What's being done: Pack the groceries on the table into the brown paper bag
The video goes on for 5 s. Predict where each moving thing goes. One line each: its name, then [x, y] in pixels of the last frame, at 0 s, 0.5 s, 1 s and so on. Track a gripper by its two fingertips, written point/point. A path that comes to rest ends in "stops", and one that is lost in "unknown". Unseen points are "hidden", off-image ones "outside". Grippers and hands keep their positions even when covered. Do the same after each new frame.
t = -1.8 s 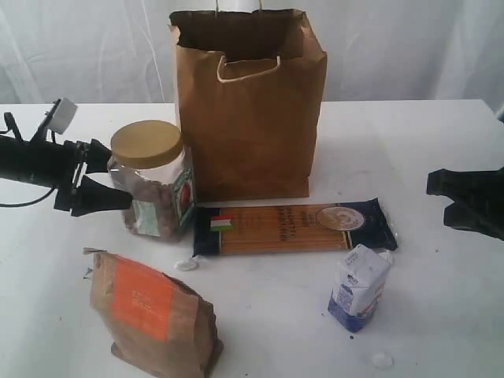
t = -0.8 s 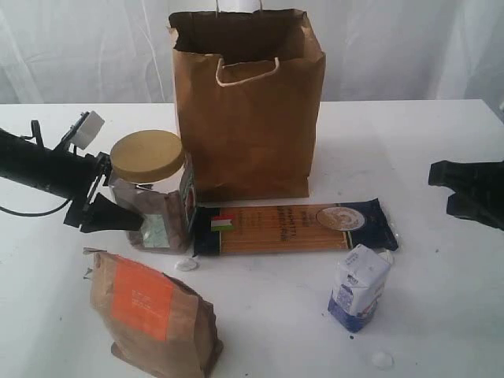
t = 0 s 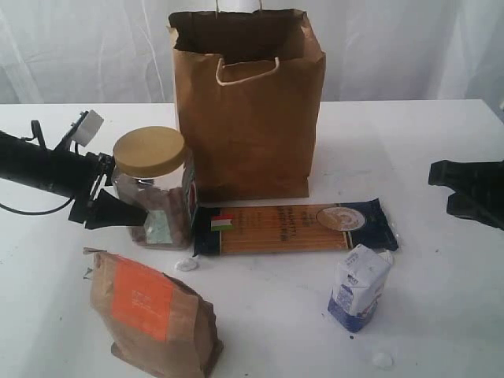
clear jar with gold lid: [155, 188] [157, 185] [157, 183] [153, 186] [146, 190] [138, 190] [118, 174] [138, 90] [176, 5] [218, 14] [224, 25]
robot's left gripper: [168, 176]/[172, 211] [169, 170]/[175, 205] [170, 171]/[175, 203] [170, 171]/[175, 203] [156, 166]/[159, 201] [149, 142]/[152, 180] [130, 132]/[131, 175] outside outside outside outside/[234, 16]

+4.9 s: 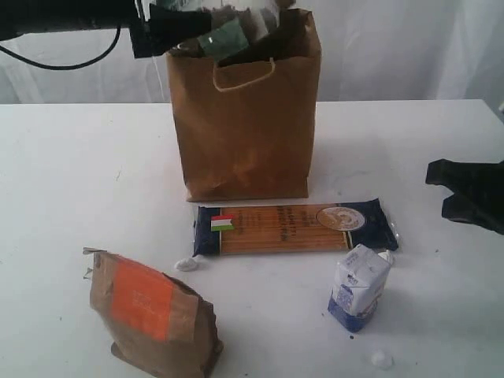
clear jar with gold lid: [224, 24] [224, 29] [225, 28] [215, 61] [207, 87] stops
robot's left gripper: outside outside/[235, 5] outside/[236, 0] outside outside outside outside outside outside outside outside
robot's right gripper: [449, 209]/[449, 209] [447, 216]/[447, 216] [447, 216]/[447, 216] [446, 217]/[447, 217] [444, 221]/[444, 221] [444, 221]/[444, 221] [441, 231]/[441, 231] [437, 244]/[437, 244] [390, 178]/[390, 178] [288, 216]/[288, 216] [191, 146]/[191, 146]

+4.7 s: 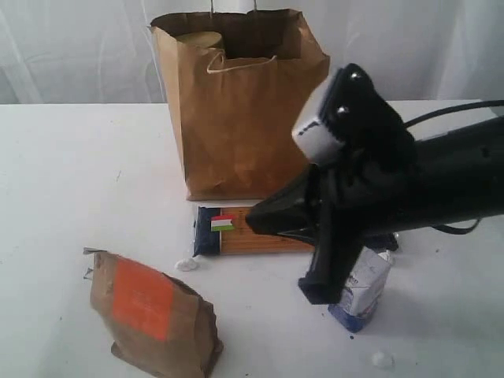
brown pouch with orange label: [154, 315] [154, 315] [154, 315] [153, 319] [154, 316] [156, 313] [153, 313] [152, 313] [152, 313] [151, 283] [98, 106]
robot's right gripper: [252, 223]/[252, 223] [150, 95]/[150, 95] [170, 269]/[170, 268] [151, 275]/[174, 239] [102, 253]/[135, 209] [131, 287]/[158, 253] [136, 257]/[136, 257] [69, 82]/[70, 81] [100, 268]/[144, 225] [142, 282]/[155, 265] [77, 103]/[98, 88]

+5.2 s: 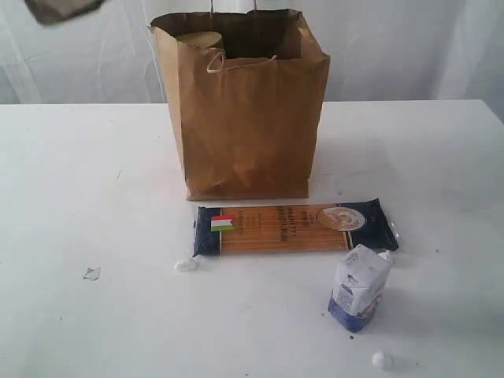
brown pouch with orange label: [63, 2] hidden [240, 9] [269, 26] [283, 48] [292, 62] stops
robot's right gripper: outside outside outside [261, 21]/[272, 5] [262, 29]/[273, 12] [265, 29]/outside outside [476, 20]/[477, 20] [437, 126]/[437, 126] [349, 207]/[353, 195] [317, 212]/[345, 169]

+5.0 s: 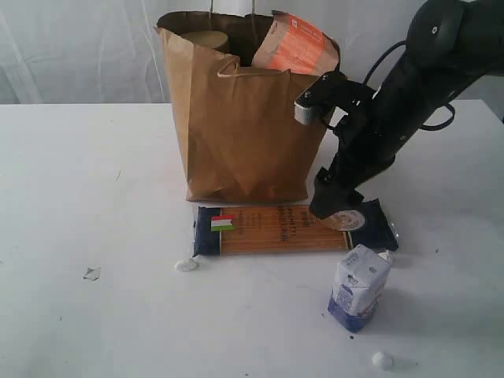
blue and orange spaghetti packet: [295, 228] [295, 228] [295, 228] [295, 229] [288, 226] [291, 231] [291, 232] [273, 236] [273, 236] [272, 228] [267, 213]
robot's right gripper: [317, 212]/[345, 169] [314, 215]/[347, 178] [316, 247]/[333, 202] [313, 253]/[331, 210] [319, 250]/[329, 226] [327, 247]/[333, 230] [355, 257]/[354, 240] [307, 247]/[317, 211] [280, 263]/[289, 223] [279, 243]/[287, 222] [273, 213]/[281, 193]

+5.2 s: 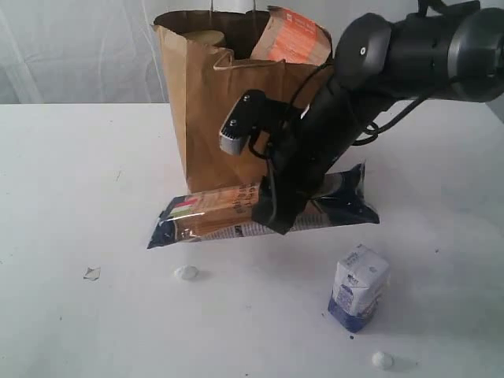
blue and orange spaghetti packet: [265, 207] [192, 174] [208, 122] [247, 65] [285, 8] [277, 8] [270, 11] [266, 20] [274, 18] [268, 48] [254, 91]
robot's right gripper: [258, 218]/[265, 196] [200, 195]/[211, 169] [144, 19]/[171, 2] outside outside outside outside outside outside outside outside

